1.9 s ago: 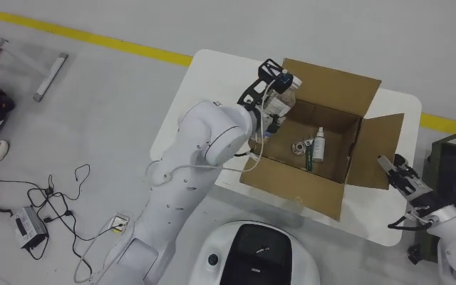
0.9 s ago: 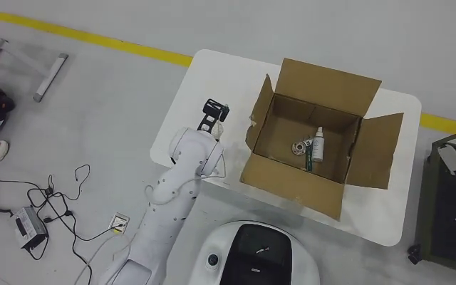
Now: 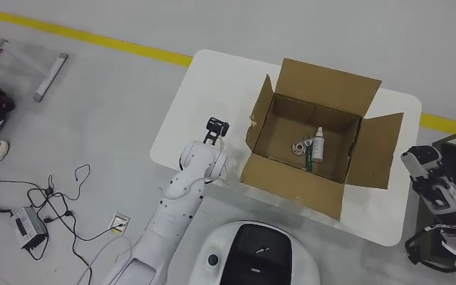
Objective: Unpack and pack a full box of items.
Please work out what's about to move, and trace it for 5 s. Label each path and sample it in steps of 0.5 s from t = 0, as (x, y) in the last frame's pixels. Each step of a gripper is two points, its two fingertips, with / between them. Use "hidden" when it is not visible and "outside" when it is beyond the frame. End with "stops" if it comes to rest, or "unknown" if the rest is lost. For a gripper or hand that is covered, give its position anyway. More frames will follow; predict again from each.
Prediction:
left gripper: (207, 152)/(224, 157) (205, 152)/(225, 158) (204, 152)/(227, 159) (200, 142)/(226, 153) (196, 112)/(229, 130) (235, 86)/(268, 108) (290, 94)/(320, 119) (302, 96)/(330, 122) stops
right gripper: (403, 155)/(413, 149) (400, 155)/(408, 151) (396, 156)/(403, 152) (396, 155)/(404, 152) (408, 151)/(409, 154) (439, 154)/(444, 162) (434, 160)/(439, 172) (395, 165)/(404, 182) (374, 165)/(383, 184) (372, 168)/(378, 180) (380, 172)/(383, 177)

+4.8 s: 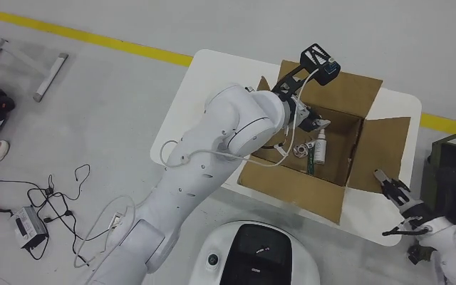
open cardboard box: (313, 140) (314, 145) (315, 150) stops
green-handled adjustable wrench: (311, 157) (311, 161) (311, 165) stops
left gripper: (302, 96)/(331, 122) (302, 96)/(331, 122) (302, 96)/(331, 122) (302, 96)/(331, 121) (292, 87)/(324, 112) (251, 54)/(295, 77) (242, 51)/(287, 73) (227, 47)/(275, 69) (216, 44)/(266, 66) stops
right gripper: (376, 171)/(380, 177) (385, 174)/(388, 178) (393, 177)/(396, 180) (405, 160)/(411, 162) (410, 143)/(417, 146) (387, 146)/(385, 156) (387, 145)/(386, 153) (361, 141)/(361, 151) (334, 141)/(339, 150) (315, 151)/(332, 153) (313, 154)/(332, 156)

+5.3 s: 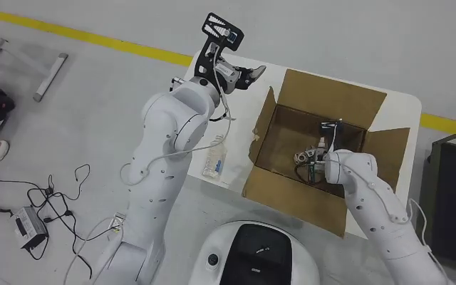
right gripper: (313, 155)/(331, 157) (313, 157)/(330, 158) (313, 157)/(328, 159) (313, 156)/(328, 158) (313, 155)/(329, 156) (312, 157)/(327, 159) (310, 157)/(325, 159) (308, 154)/(324, 155) (311, 155)/(328, 156) (309, 157)/(325, 158) (308, 156)/(322, 157)

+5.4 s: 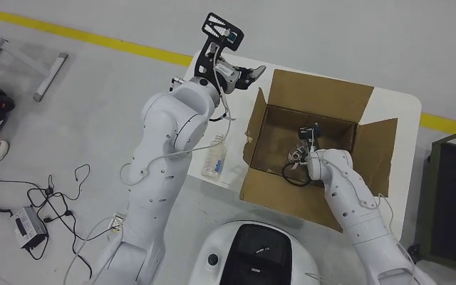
white spray bottle: (313, 153) (319, 145) (324, 137) (331, 129) (338, 122) (342, 119) (362, 126) (394, 138) (427, 150) (440, 176) (408, 204)
right gripper: (308, 155)/(320, 156) (313, 145)/(325, 146) (319, 135)/(331, 135) (325, 128)/(338, 127) (334, 124)/(346, 122) (337, 122)/(350, 119) (357, 129)/(370, 127) (390, 141)/(403, 141) (423, 153)/(435, 155) (437, 178)/(447, 181) (405, 204)/(415, 209)

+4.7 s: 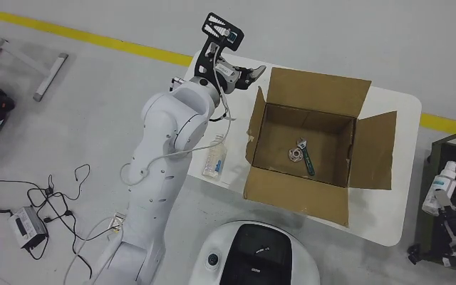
white spray bottle: (440, 190) (388, 213) (361, 214) (359, 217) (360, 216) (360, 216) (360, 216) (359, 217) stops
right gripper: (437, 192)/(446, 195) (384, 213)/(394, 218) (356, 214)/(367, 218) (354, 218)/(365, 221) (354, 218)/(366, 221) (354, 218)/(366, 220) (353, 218)/(367, 220) (351, 219)/(370, 219) outside outside (418, 133)/(412, 145)

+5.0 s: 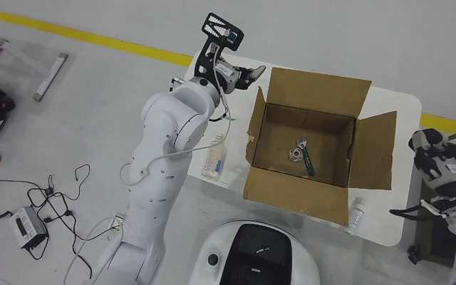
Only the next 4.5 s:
left gripper: (216, 44)/(266, 66) (199, 39)/(249, 61) (192, 34)/(242, 53) (184, 29)/(236, 45) stops
right gripper: (418, 133)/(412, 145) (404, 130)/(398, 142) (362, 140)/(367, 146) (320, 150)/(335, 150) (303, 154)/(318, 151) (293, 156)/(308, 151) (290, 157)/(305, 151) stops

